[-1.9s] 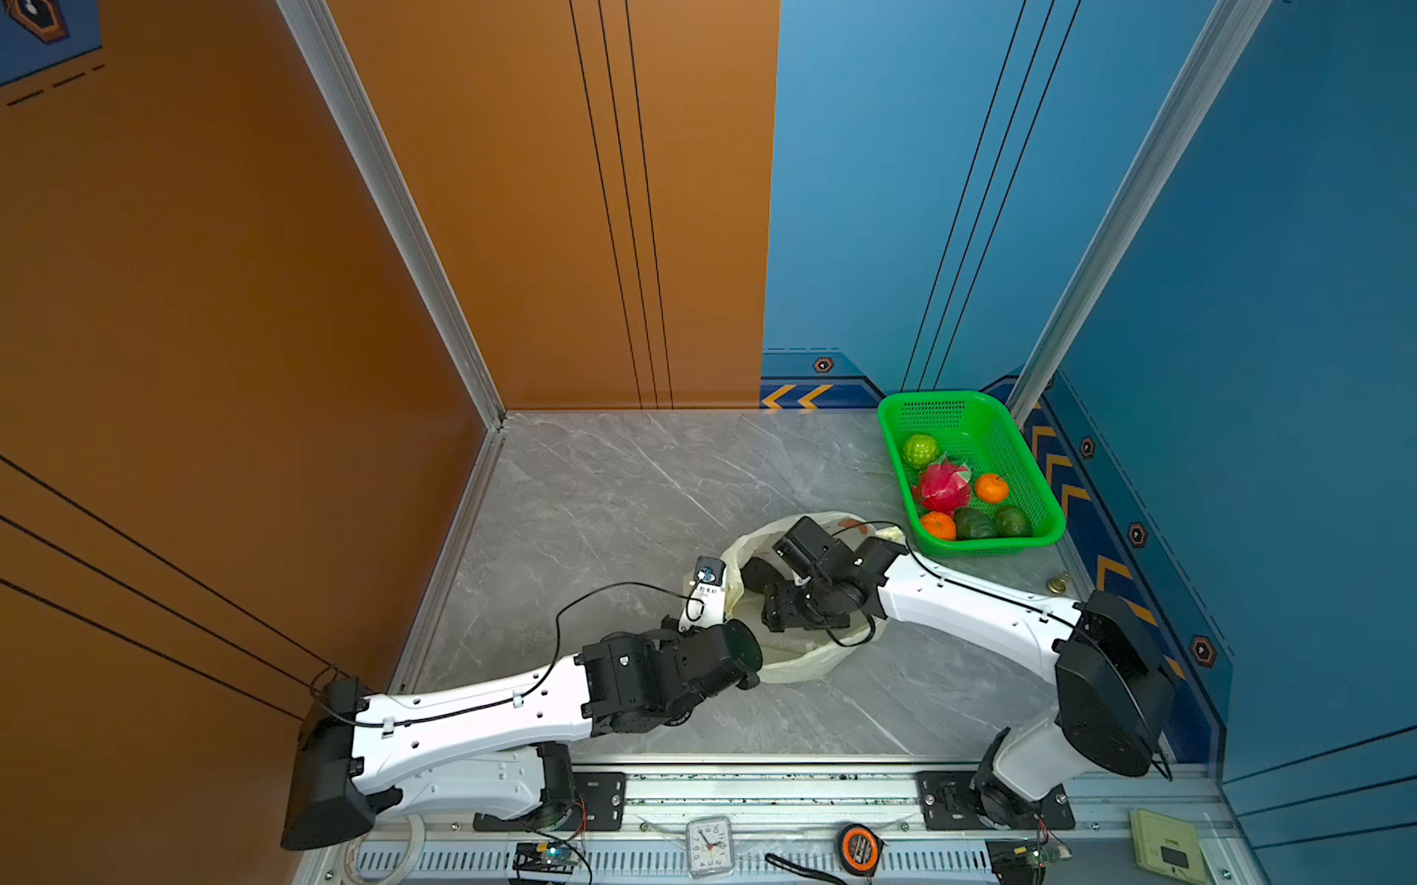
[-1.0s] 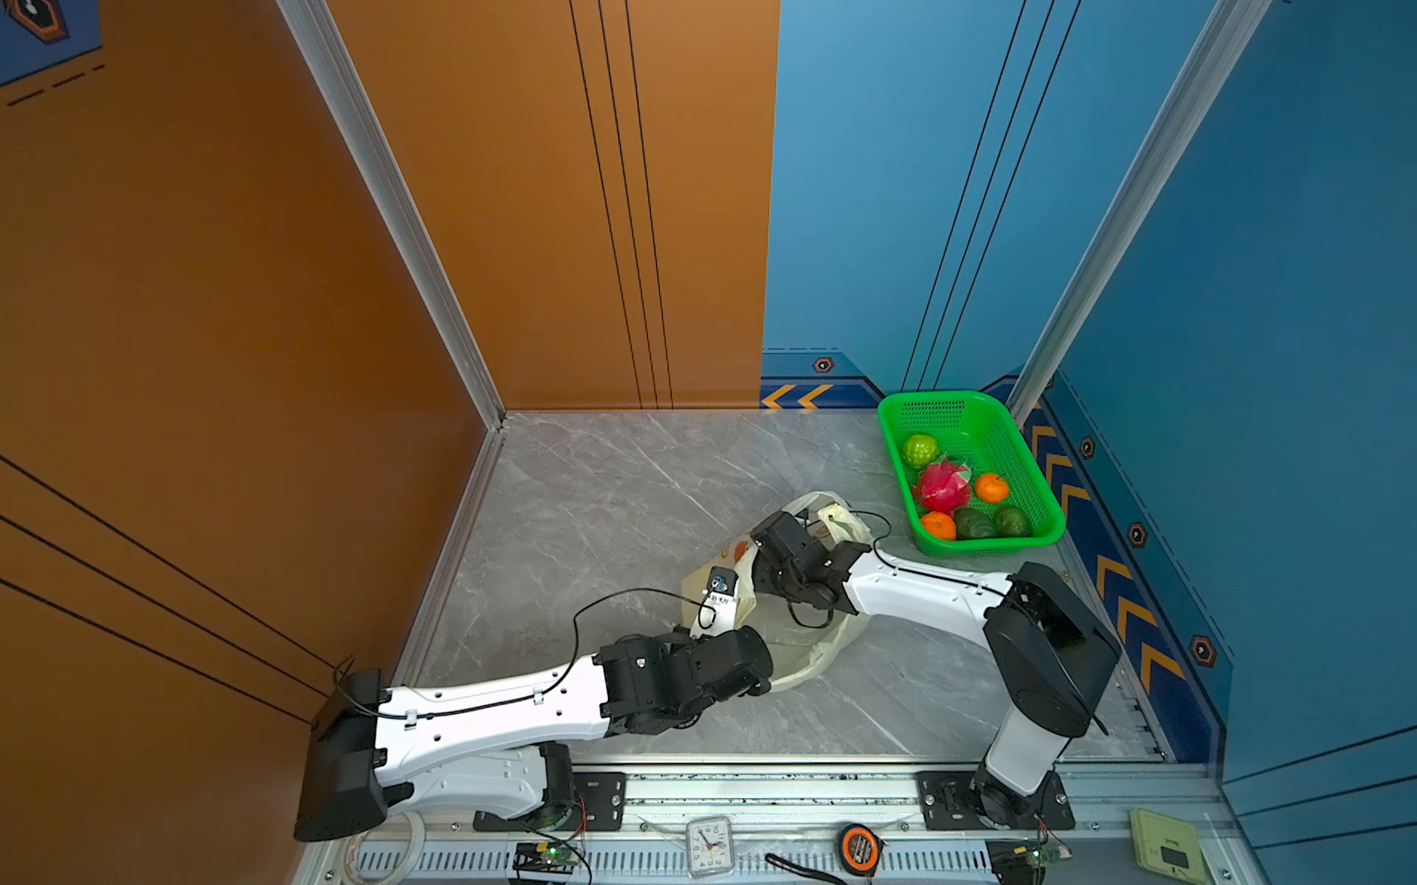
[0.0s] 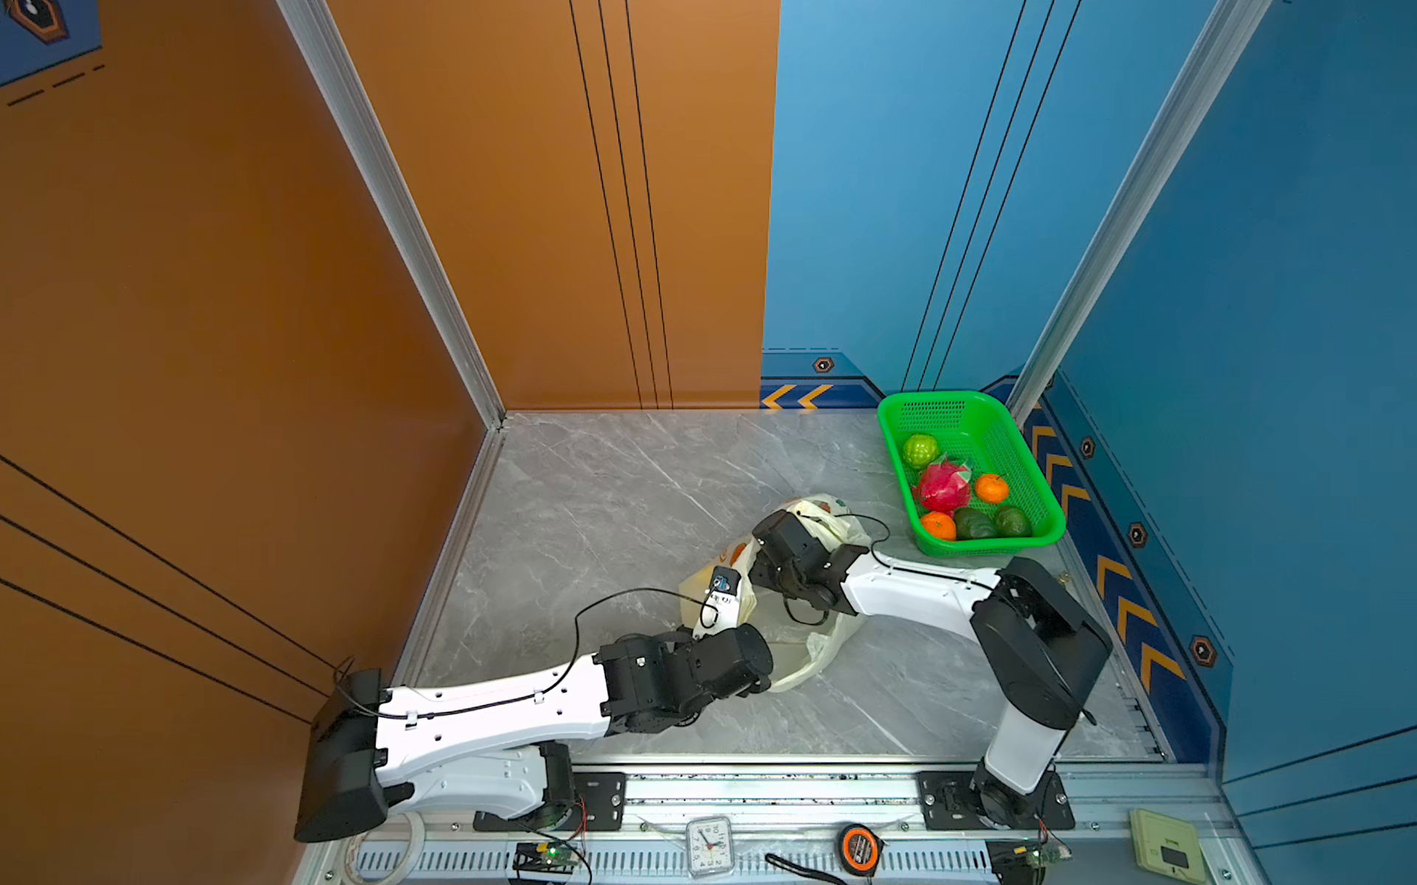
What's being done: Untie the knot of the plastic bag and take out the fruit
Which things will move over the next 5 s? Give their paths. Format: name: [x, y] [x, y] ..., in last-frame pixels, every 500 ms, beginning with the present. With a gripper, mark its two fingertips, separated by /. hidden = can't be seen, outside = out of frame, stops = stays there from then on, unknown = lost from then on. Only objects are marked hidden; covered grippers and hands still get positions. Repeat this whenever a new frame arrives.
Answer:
dark avocado: hidden [766, 569] [766, 523] [825, 446] [937, 435] [979, 464] [988, 476] [990, 493] [988, 493] hidden [988, 491]
robot's right gripper: [743, 560]/[781, 571] [758, 566]/[798, 577] [759, 529]/[798, 541] [806, 433]/[838, 455] [936, 417]/[964, 448] [977, 461]/[1004, 492] [977, 449]/[1011, 488] [972, 441]/[1007, 480] [882, 434]/[925, 465] [774, 447]/[824, 461] [745, 562]/[797, 558]

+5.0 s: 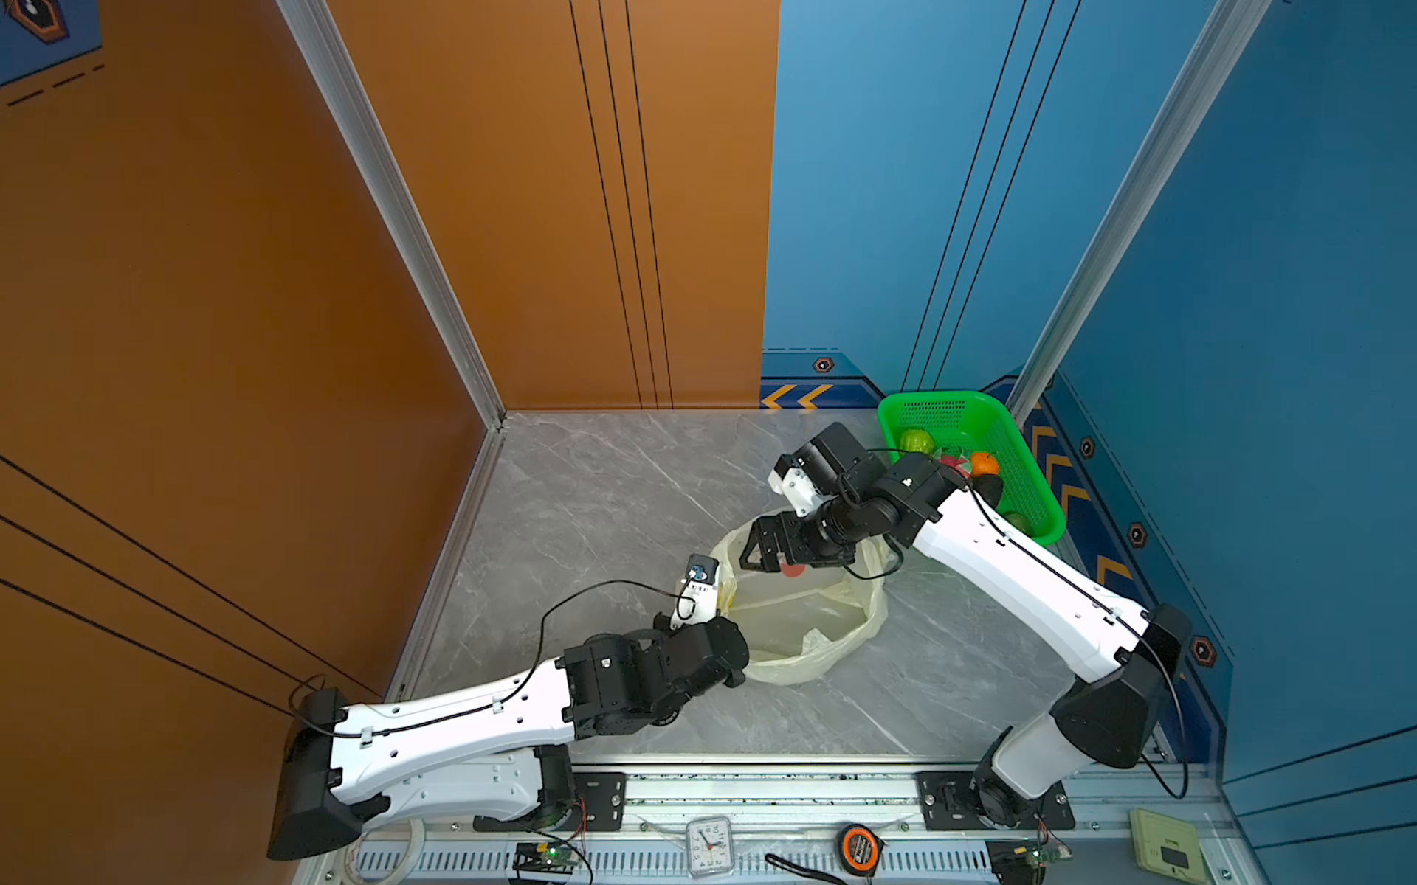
pale yellow plastic bag: [797, 597] [793, 597] [784, 603] [774, 608] [767, 608] [761, 608] [761, 606] [764, 602] [770, 598] [786, 601] [802, 603]
yellow fruit: [717, 604] [716, 604] hidden [715, 589] hidden hidden hidden [715, 582] [721, 581] [731, 577] [740, 574]
robot's left gripper: [719, 615]/[720, 615] [718, 616]/[719, 617] [719, 630]/[720, 630] [701, 641]/[702, 641] [699, 641]/[700, 641] [701, 645]/[702, 645] [697, 648]/[698, 648] [691, 643]/[692, 643] [687, 633]/[688, 633] [701, 617]/[702, 617] [701, 609]/[702, 609]
robot's right gripper: [745, 562]/[797, 558] [766, 633]/[817, 617] [756, 642]/[806, 633] [728, 608]/[778, 614] [707, 588]/[750, 600] [689, 580]/[723, 595] [679, 586]/[704, 597] [698, 585]/[719, 595] [726, 583]/[749, 592] [727, 590]/[751, 596] [736, 598]/[761, 600]

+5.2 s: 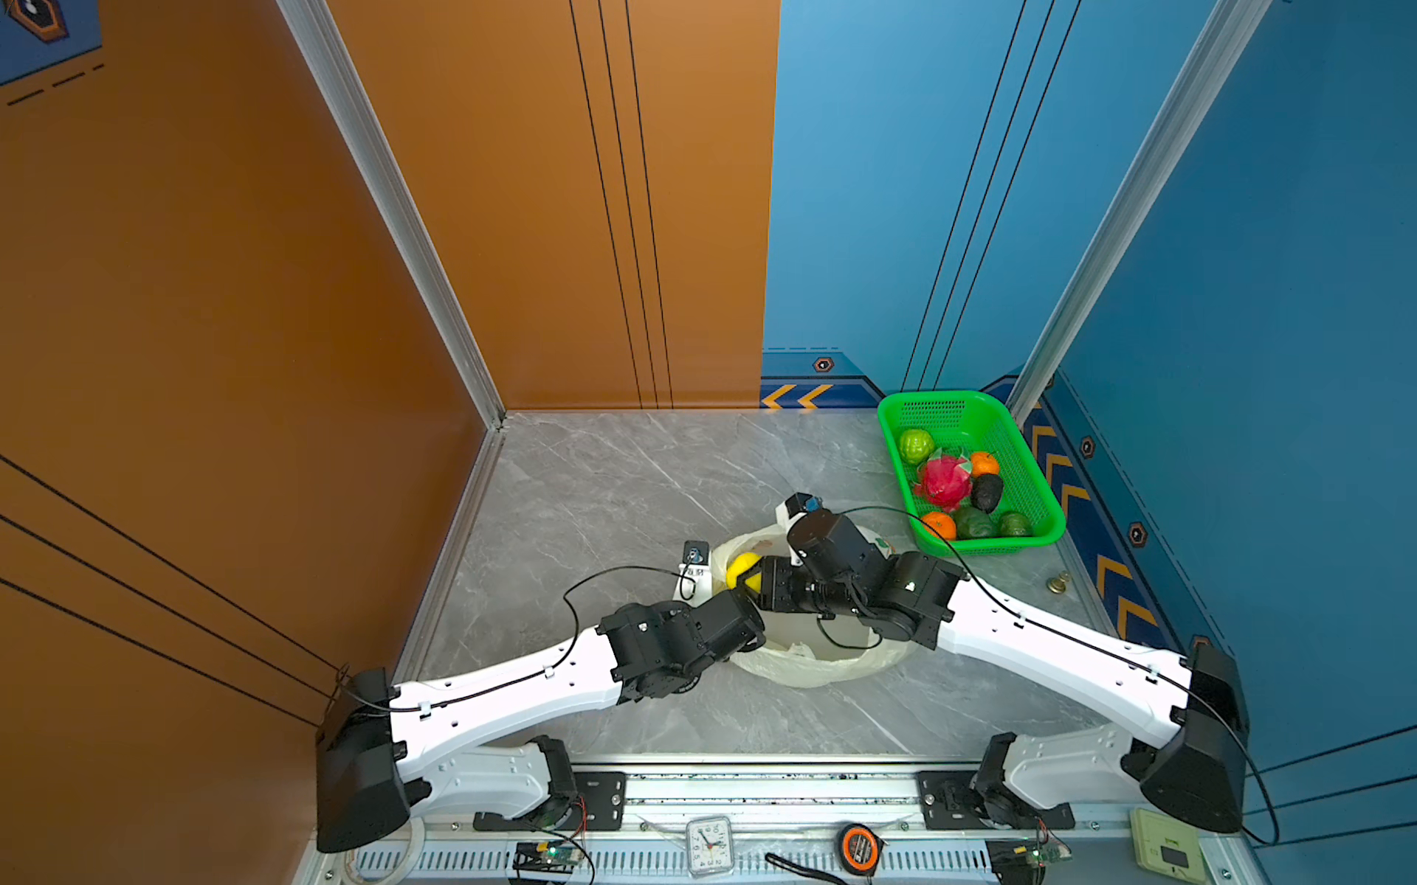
pale yellow plastic bag: [808, 604] [808, 603] [808, 602] [808, 602] [808, 602] [801, 597] [790, 573] [785, 549] [785, 542] stops
yellow fruit: [744, 573] [822, 527] [901, 481] [961, 442] [952, 429] stops
robot's left gripper: [702, 610]/[703, 610] [704, 611]/[705, 611] [709, 610]/[710, 611] [710, 608]/[711, 608] [707, 605]/[708, 605] [703, 600]/[704, 600] [690, 561]/[691, 560] [694, 528]/[695, 527] [678, 529]/[715, 523] [635, 559]/[692, 552] [576, 575]/[638, 575]
robot's right gripper: [743, 582]/[768, 583] [793, 508]/[815, 516] [913, 433]/[930, 450] [966, 432]/[980, 450] [957, 418]/[981, 447] [952, 418]/[980, 449] [927, 477]/[962, 509] [907, 544]/[947, 573] [903, 552]/[945, 581] [898, 556]/[950, 579] [908, 540]/[966, 546]

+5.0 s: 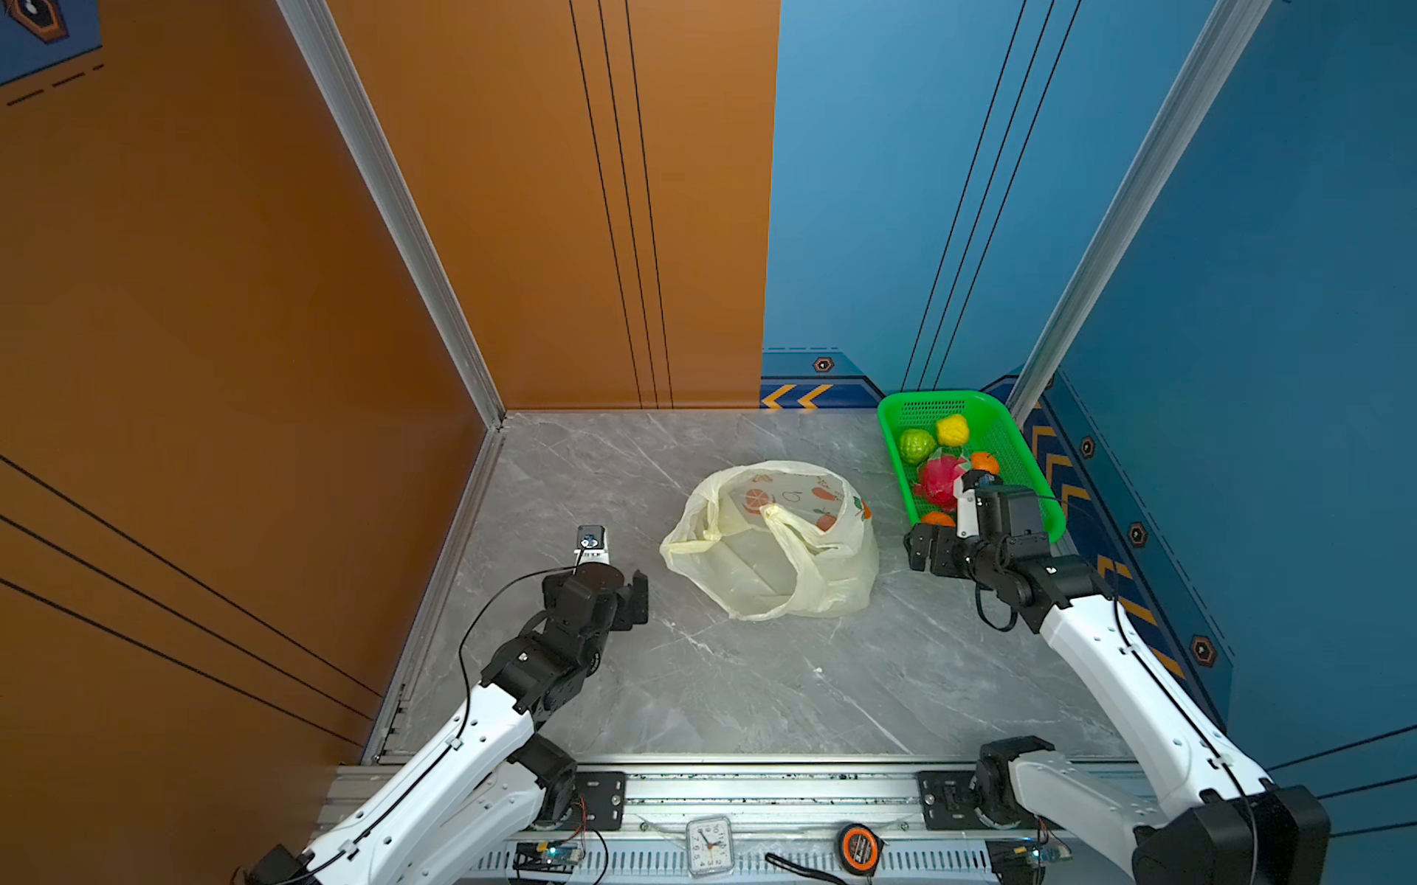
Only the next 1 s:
robot's left gripper: [576, 575]/[638, 575] [555, 554]/[612, 553] [556, 542]/[611, 541]

